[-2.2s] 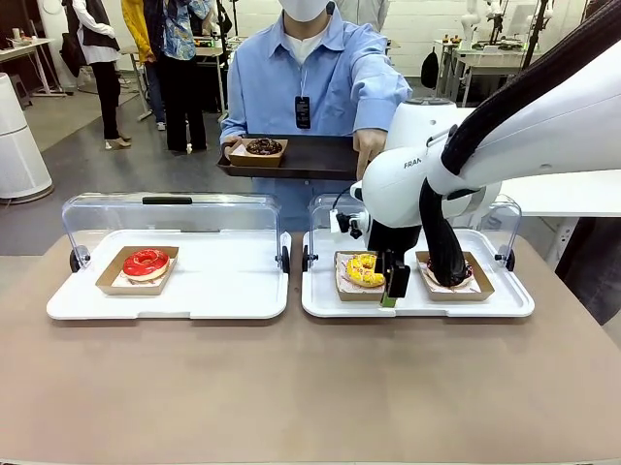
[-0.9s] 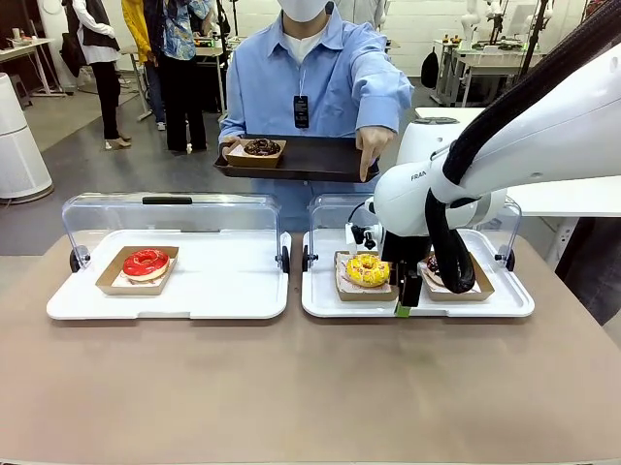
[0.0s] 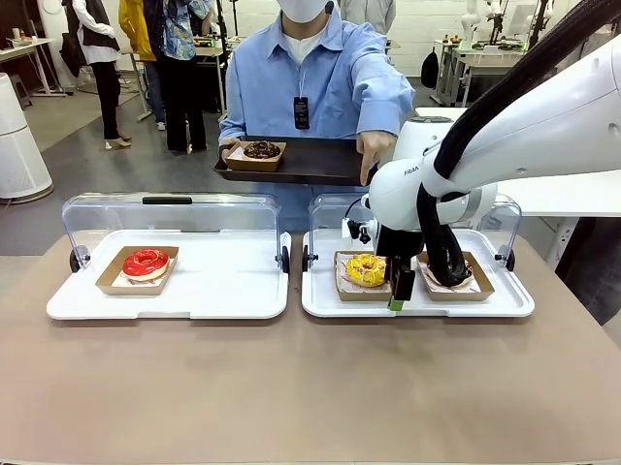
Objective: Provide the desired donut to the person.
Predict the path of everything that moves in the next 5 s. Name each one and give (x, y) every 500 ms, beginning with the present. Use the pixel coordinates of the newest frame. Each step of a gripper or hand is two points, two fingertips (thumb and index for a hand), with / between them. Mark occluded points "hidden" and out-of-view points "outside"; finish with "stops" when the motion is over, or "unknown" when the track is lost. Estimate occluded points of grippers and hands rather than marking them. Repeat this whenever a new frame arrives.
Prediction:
yellow donut in paper box: (365, 275) (365, 275) (365, 275) (367, 277) (364, 277) (352, 265) (356, 254) (366, 206) (366, 194) (366, 185) (366, 185)
black serving tray: (296, 161) (296, 161) (296, 161) (296, 161) (296, 160) (295, 159) (290, 158) (295, 160) (294, 163) (293, 167) (293, 176)
chocolate donut in paper box: (255, 155) (255, 155) (255, 155) (256, 155) (256, 154) (255, 153) (250, 152) (254, 154) (251, 157) (247, 161) (242, 171)
hand on the left: (239, 140)/(229, 162) (239, 140)/(229, 162) (239, 140)/(229, 161) (240, 139)/(229, 161) (240, 139)/(229, 161) (239, 139)/(228, 159) (236, 137)/(223, 157) (237, 139)/(226, 159) (232, 141)/(220, 160) (228, 144)/(214, 164) (220, 151)/(206, 173)
hand on the right: (373, 166)/(363, 185) (374, 167)/(363, 185) (374, 166)/(364, 184) (375, 165)/(365, 184) (375, 163)/(365, 181) outside outside (367, 146)/(373, 165) (369, 148)/(376, 165) (372, 150)/(381, 167) (375, 155)/(387, 174)
robot's right gripper: (389, 281)/(394, 309) (388, 294)/(390, 306) (387, 296)/(389, 304) (388, 300)/(388, 301) (385, 299)/(385, 300) (374, 278)/(374, 278) (383, 263)/(383, 263) (395, 216)/(395, 216) (395, 193)/(395, 194) stops

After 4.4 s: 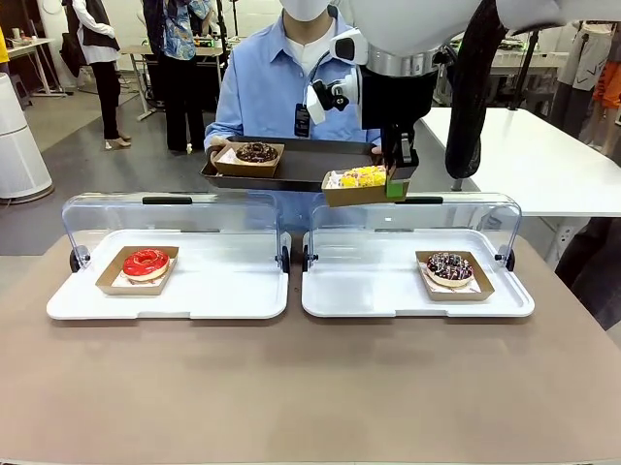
yellow donut in paper box: (366, 185) (366, 185) (366, 184) (365, 180) (360, 170) (347, 150) (341, 153) (340, 164) stops
black serving tray: (293, 166) (293, 174) (293, 179) (293, 178) (293, 177) (294, 176) (293, 174) stops
chocolate donut in paper box: (248, 159) (243, 169) (239, 174) (239, 174) (239, 173) (240, 171) (241, 169) stops
hand on the left: (229, 142)/(215, 162) (222, 150)/(208, 171) (217, 154)/(203, 176) (217, 153)/(203, 176) (218, 153)/(203, 175) (219, 152)/(204, 174) (219, 150)/(205, 172) stops
hand on the right: (372, 149)/(379, 166) (375, 154)/(385, 173) (376, 157)/(389, 177) (376, 156)/(389, 177) (377, 154)/(388, 177) stops
robot's right gripper: (393, 193)/(393, 194) (394, 192)/(394, 193) (394, 192)/(394, 193) (394, 192)/(394, 193) (392, 151)/(392, 151) (374, 141)/(374, 141) (362, 159)/(362, 160) (361, 176)/(361, 176) (359, 163)/(364, 185) stops

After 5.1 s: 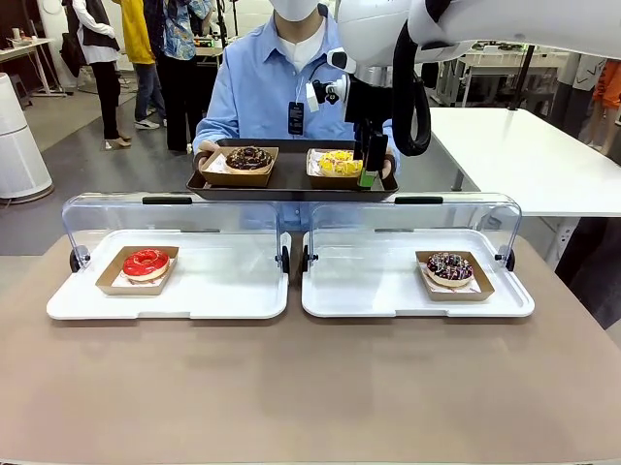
yellow donut in paper box: (341, 169) (339, 170) (338, 171) (340, 168) (343, 161) (347, 157) (377, 154) (413, 144) (446, 130) (475, 120) (491, 127)
black serving tray: (292, 171) (291, 172) (291, 173) (292, 170) (297, 163) (306, 159) (339, 160) (384, 151) (432, 140) (474, 132) (494, 137)
chocolate donut in paper box: (240, 166) (238, 168) (237, 170) (239, 166) (247, 158) (258, 155) (293, 159) (366, 151) (427, 144) (483, 139) (512, 145)
hand on the left: (218, 147)/(204, 169) (216, 150)/(202, 171) (214, 152)/(201, 173) (216, 148)/(202, 170) (224, 141)/(211, 162) (235, 139)/(224, 160) (261, 147)/(255, 169) (325, 145)/(336, 164) (395, 144)/(408, 157) (462, 145)/(472, 153) (508, 158)/(500, 165)
hand on the right: (378, 149)/(384, 176) (375, 148)/(382, 176) (373, 149)/(381, 178) (373, 147)/(382, 174) (374, 143)/(383, 170) (376, 140)/(384, 164) outside outside outside (430, 114)/(432, 128) (448, 117)/(447, 130)
robot's right gripper: (359, 161)/(365, 185) (384, 163)/(391, 185) (436, 183)/(447, 212) (442, 203)/(450, 235) (439, 204)/(448, 236) (440, 204)/(448, 236) (440, 204)/(448, 236) (433, 205)/(444, 235) (484, 189)/(501, 221) (546, 190)/(563, 216) (551, 202)/(573, 224)

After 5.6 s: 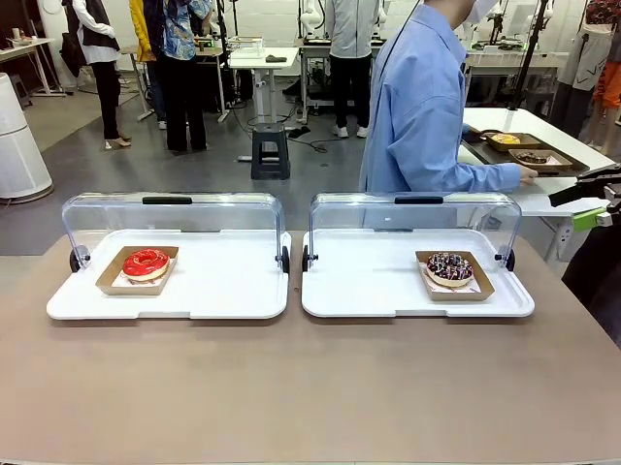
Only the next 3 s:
black serving tray: (520, 153) (522, 158) (523, 163) stops
chocolate donut in paper box: (539, 160) (539, 165) (540, 171) stops
hand on the left: (538, 173)/(533, 182) (539, 180)/(538, 188) (541, 186)/(543, 195) (542, 190)/(546, 199) stops
hand on the right: (472, 130)/(470, 139) (477, 134)/(477, 143) (482, 138)/(485, 146) (485, 140)/(489, 149) stops

